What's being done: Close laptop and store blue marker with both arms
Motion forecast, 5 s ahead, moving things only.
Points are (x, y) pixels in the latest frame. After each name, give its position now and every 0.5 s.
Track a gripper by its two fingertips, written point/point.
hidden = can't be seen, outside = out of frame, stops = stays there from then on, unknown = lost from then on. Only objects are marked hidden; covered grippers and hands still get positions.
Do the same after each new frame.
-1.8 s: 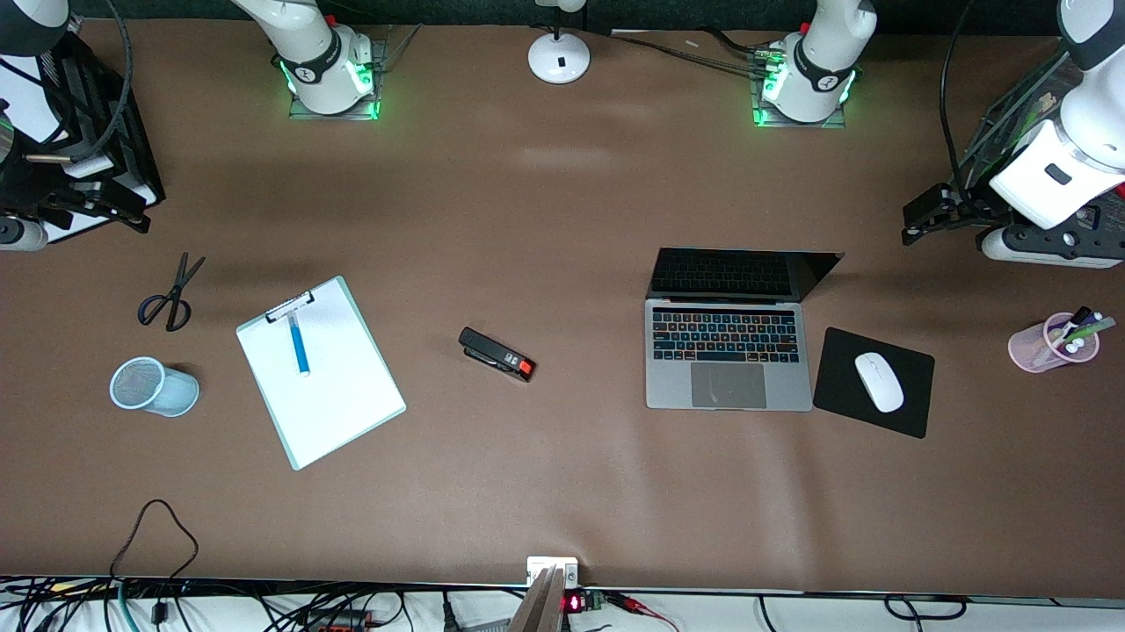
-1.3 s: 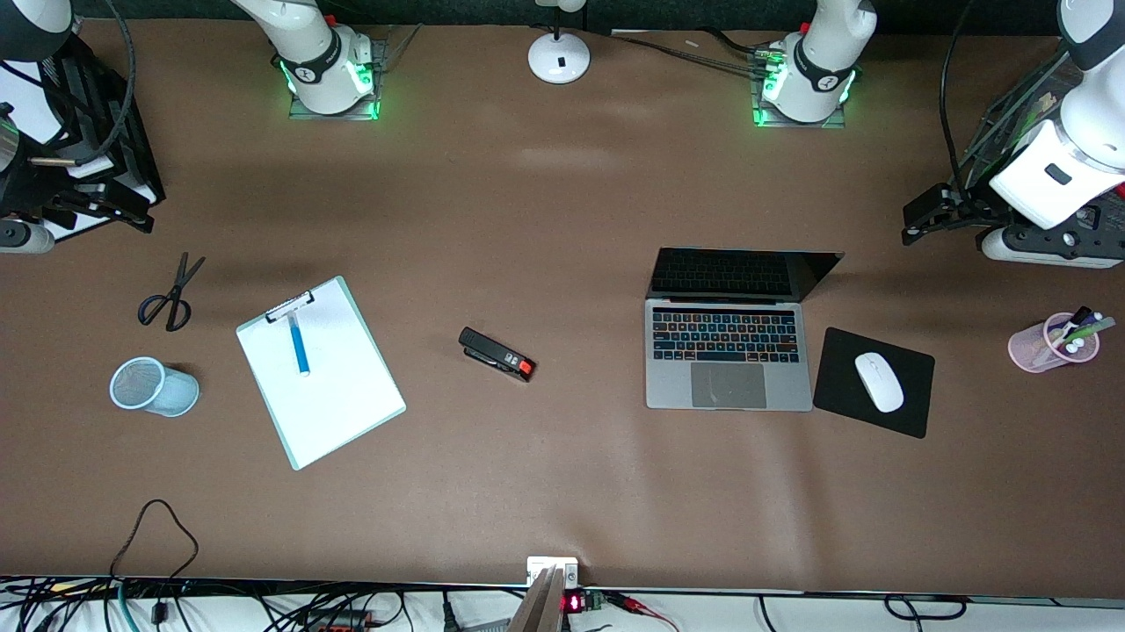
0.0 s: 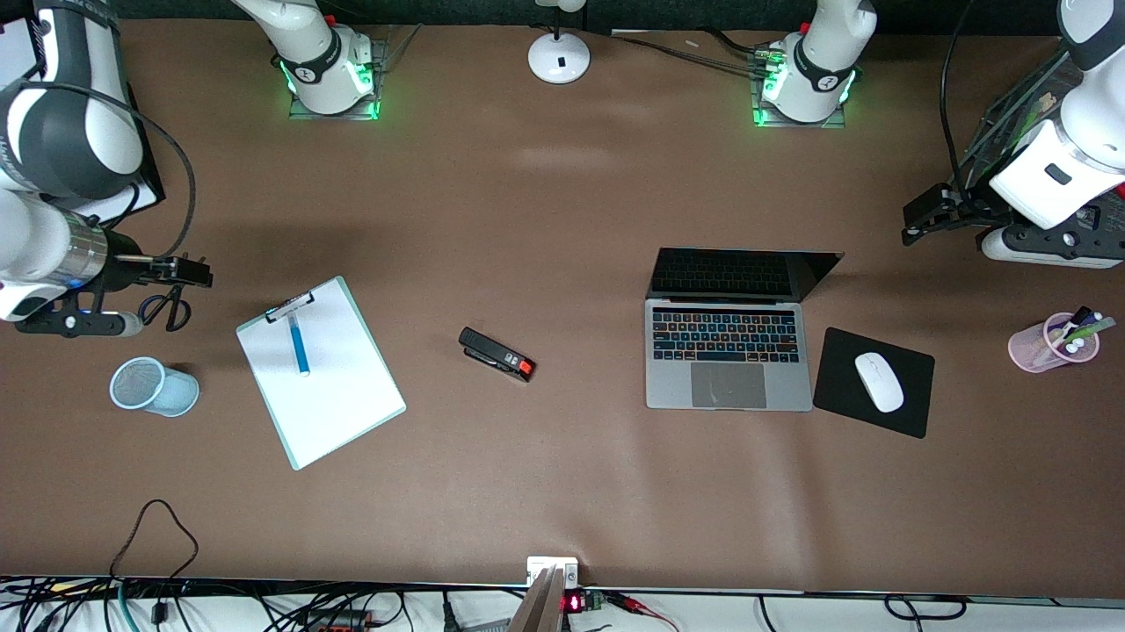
silver laptop: (733, 328) (733, 328) (733, 328) (733, 328) (733, 328) (733, 328) (731, 341) (730, 351) stops
robot's left gripper: (902, 242)/(970, 248) (896, 242)/(947, 247) (913, 231)/(919, 232) (855, 218)/(859, 219) (768, 225)/(771, 225) (746, 234)/(747, 235) (742, 269)/(742, 269) (737, 303)/(737, 303) (729, 334)/(730, 334) (735, 371)/(736, 371) (728, 379)/(728, 380)
robot's right gripper: (148, 279)/(206, 281) (178, 291)/(233, 292) (190, 337)/(244, 337) (202, 359)/(255, 355) (231, 376)/(281, 363) (259, 394)/(305, 377) (274, 394)/(318, 376) (282, 387)/(317, 373) (286, 381)/(317, 368) stops

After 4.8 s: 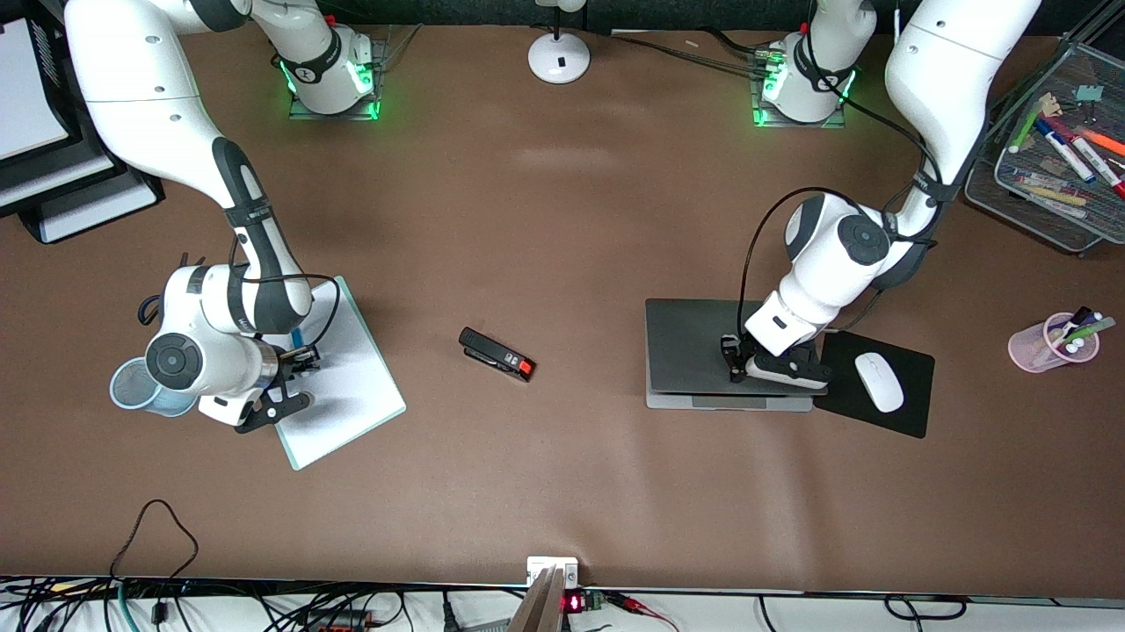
blue marker: (299, 342) (299, 342) (299, 342) (299, 342) (299, 342) (298, 342) (274, 350) (237, 362) (193, 372) (154, 377) (129, 378)
robot's left gripper: (728, 378)/(729, 378) (729, 384)/(729, 384) (722, 384)/(722, 384) (720, 387)/(721, 387) (733, 391)/(734, 392) (770, 358)/(770, 358) (809, 303)/(830, 307) (842, 269)/(907, 282) (918, 242)/(988, 247) (909, 230)/(978, 236) (909, 226)/(978, 233)
robot's right gripper: (290, 375)/(314, 366) (291, 375)/(311, 366) (293, 373)/(308, 368) (295, 372)/(306, 368) (296, 372)/(305, 368) (296, 372)/(305, 369) (283, 391)/(293, 388) (237, 408)/(248, 403) (192, 406)/(205, 399) (156, 400)/(169, 391) (114, 397)/(129, 387)

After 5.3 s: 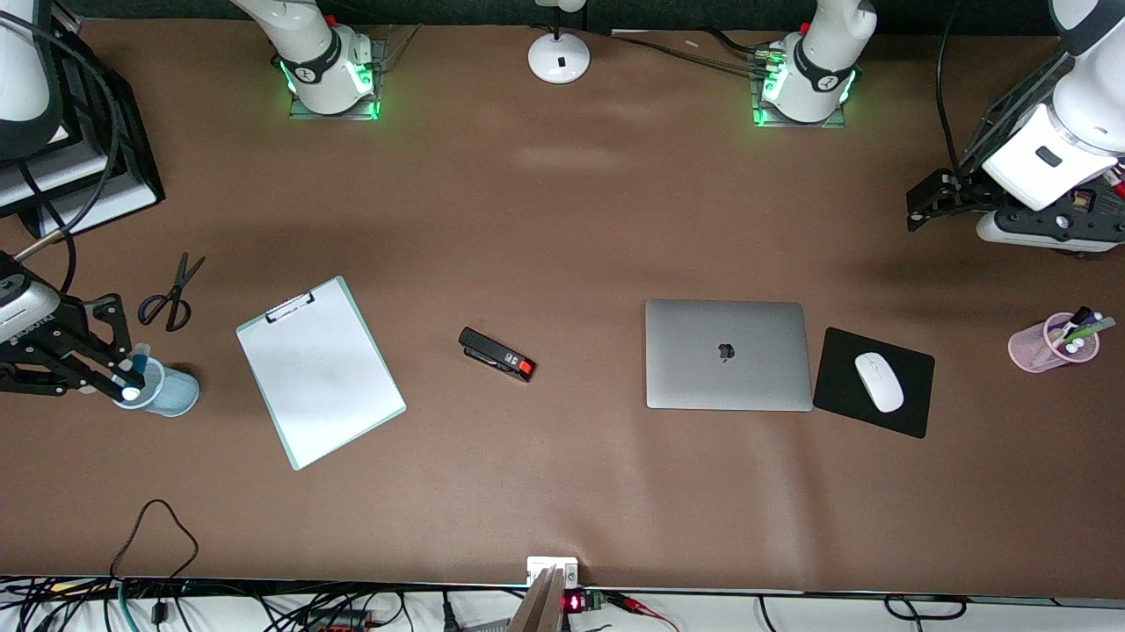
blue marker: (128, 376) (111, 371) (101, 366) (102, 360) (109, 360) (117, 363) (125, 366) (132, 367) (134, 374) (143, 374) (144, 377)
robot's right gripper: (126, 396)/(140, 386) (122, 386)/(134, 375) (85, 380)/(95, 368) (96, 366)/(103, 354) (101, 359)/(106, 348) (114, 363)/(119, 353) (123, 364)/(128, 354) (131, 364)/(136, 354) (131, 371)/(135, 361) (143, 370)/(148, 361) (143, 375)/(147, 366)

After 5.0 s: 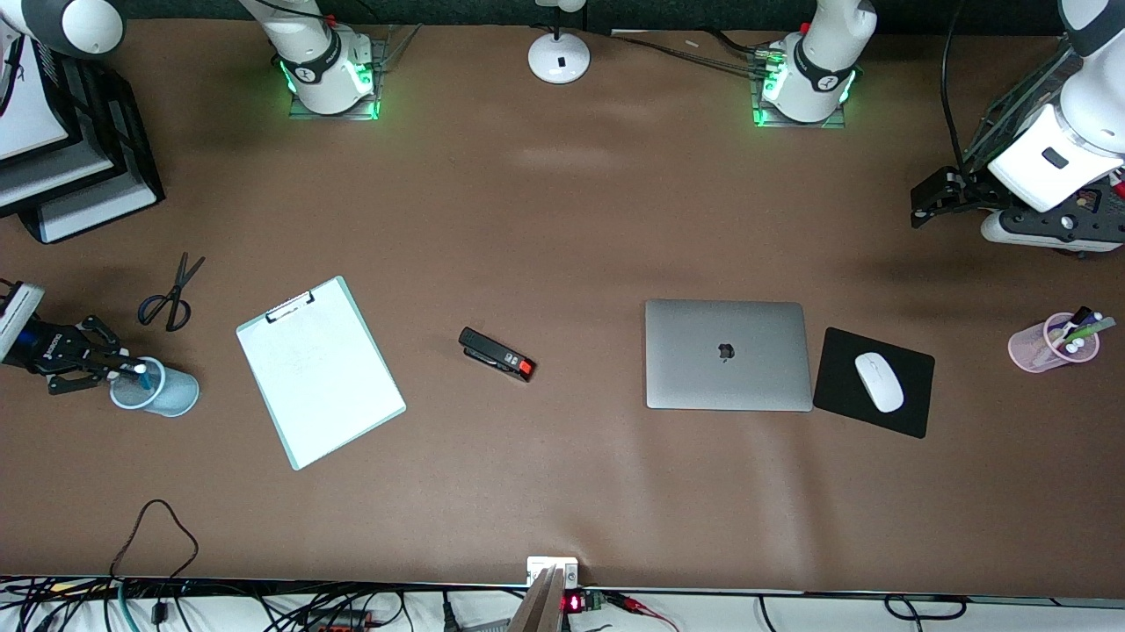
robot's right gripper: (143, 375)/(147, 366) (143, 378)/(149, 364) (114, 396)/(137, 348) (55, 395)/(88, 341) (11, 376)/(49, 314) (39, 351)/(76, 286) (80, 342)/(125, 285) (94, 313)/(146, 277) (117, 277)/(175, 267) (53, 235)/(125, 239) (19, 226)/(92, 233)

